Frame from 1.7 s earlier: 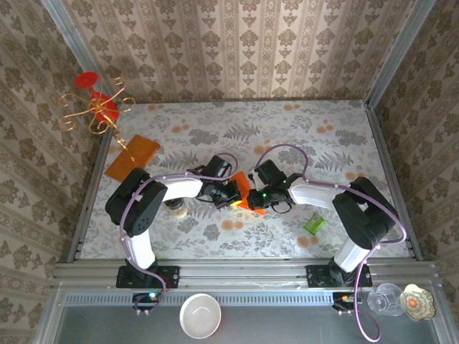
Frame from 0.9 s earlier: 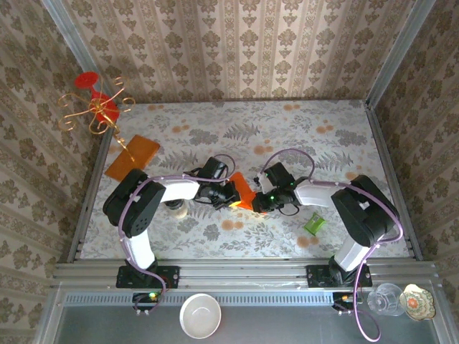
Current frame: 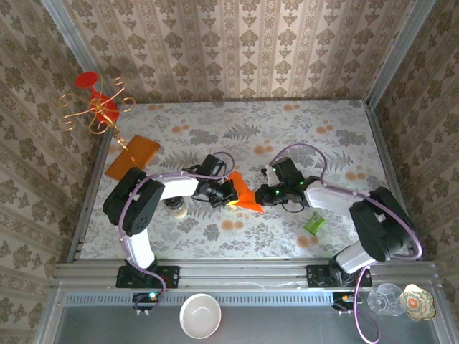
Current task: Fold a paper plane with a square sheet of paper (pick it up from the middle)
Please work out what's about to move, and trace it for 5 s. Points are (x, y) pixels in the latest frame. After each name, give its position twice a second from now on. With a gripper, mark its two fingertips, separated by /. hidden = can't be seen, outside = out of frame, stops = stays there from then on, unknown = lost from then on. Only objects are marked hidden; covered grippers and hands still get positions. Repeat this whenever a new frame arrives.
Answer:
robot's left gripper: (236, 200)/(237, 200) (238, 189)/(240, 188) (244, 199)/(246, 198) (240, 199)/(242, 198) (222, 192)/(224, 190) (224, 189)/(229, 185) (227, 197)/(235, 190) (231, 198)/(239, 191) (237, 192)/(243, 186) (241, 189)/(242, 187) (240, 186)/(241, 186)
robot's right gripper: (256, 198)/(257, 198) (253, 205)/(253, 205) (253, 204)/(254, 204) (255, 204)/(255, 204) (256, 204)/(256, 204) (257, 187)/(263, 189) (256, 193)/(263, 195) (256, 196)/(261, 197) (257, 197)/(261, 198) (257, 195)/(261, 196) (256, 193)/(264, 192)

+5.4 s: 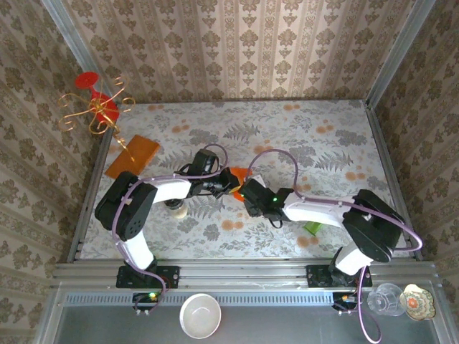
robot's left gripper: (240, 186)/(240, 185) (240, 187)/(240, 186) (240, 186)/(240, 186) (232, 181)/(235, 178) (226, 183)/(230, 180) (236, 192)/(241, 189) (239, 192)/(245, 188) (236, 193)/(247, 188) stops
robot's right gripper: (252, 201)/(263, 197) (251, 199)/(260, 195) (253, 198)/(258, 196) (255, 201)/(255, 200) (252, 201)/(253, 201) (249, 199)/(250, 199) (250, 199)/(250, 199) (250, 198)/(250, 198) (250, 198)/(250, 198) (251, 198)/(252, 198) (255, 199)/(259, 200)

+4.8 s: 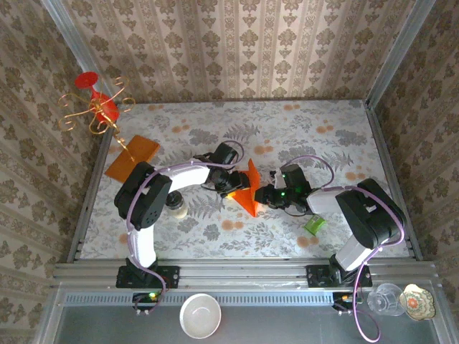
orange folded paper: (246, 188) (245, 189) (244, 189) (244, 190) (244, 190) (244, 190) (242, 190) (237, 193) stops
robot's left gripper: (234, 194)/(246, 189) (234, 194)/(246, 189) (234, 194)/(246, 189) (234, 194)/(246, 189) (234, 194)/(246, 189) (234, 194)/(246, 189) (234, 194)/(246, 189) (224, 195)/(235, 190) (227, 192)/(233, 188) (239, 190)/(242, 188) (242, 186)/(245, 184)
robot's right gripper: (254, 197)/(258, 198) (252, 197)/(256, 199) (248, 198)/(252, 199) (246, 198)/(253, 198) (249, 200)/(258, 198) (246, 200)/(254, 198) (251, 199)/(253, 198) (249, 202)/(249, 201) (244, 202)/(245, 202) stops

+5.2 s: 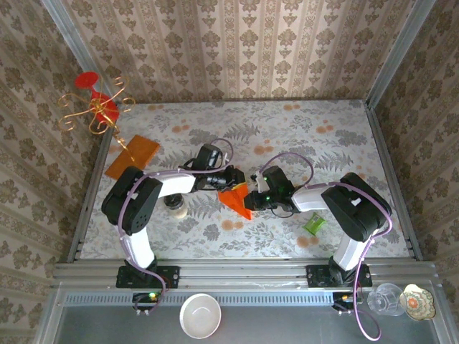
robot's left gripper: (244, 183)/(247, 181) (243, 187)/(245, 185) (243, 188)/(245, 186) (242, 189)/(245, 187) (242, 189)/(245, 188) (243, 190)/(245, 189) stops
robot's right gripper: (244, 203)/(245, 203) (244, 202)/(248, 202) (248, 209)/(251, 209) (249, 212)/(251, 212) (249, 213)/(251, 213) (250, 212)/(252, 212) (252, 198)/(256, 198) (242, 204)/(244, 204) (244, 208)/(245, 208) (245, 209)/(247, 209) (248, 204)/(257, 203)

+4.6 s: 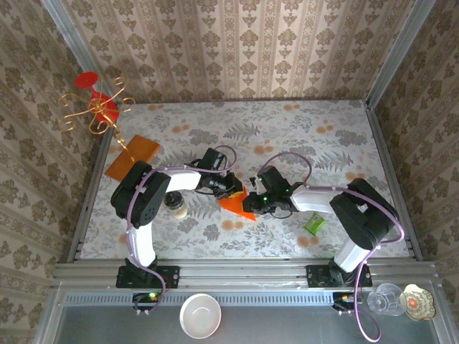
robot's right gripper: (244, 207)/(247, 207) (248, 207)/(258, 206) (248, 210)/(255, 209) (250, 209)/(255, 208) (251, 209)/(254, 209) (252, 209)/(254, 209) (248, 202)/(254, 201) (241, 203)/(242, 203) (244, 207)/(245, 207) (255, 217)/(256, 217) (254, 208)/(254, 208)

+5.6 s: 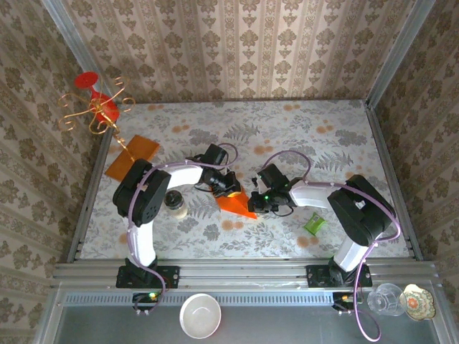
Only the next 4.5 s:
robot's left gripper: (239, 193)/(240, 192) (244, 199)/(245, 198) (239, 197)/(240, 197) (218, 178)/(219, 178) (211, 169)/(214, 168) (203, 183)/(215, 177) (195, 188)/(208, 181) (196, 190)/(215, 180) (215, 184)/(232, 177) (231, 188)/(242, 184)
robot's right gripper: (250, 208)/(251, 208) (250, 208)/(251, 208) (251, 209)/(252, 209) (252, 208)/(252, 208) (249, 202)/(255, 203) (242, 186)/(251, 187) (239, 186)/(248, 186) (242, 187)/(251, 187) (245, 184)/(253, 185) (251, 183)/(258, 184)

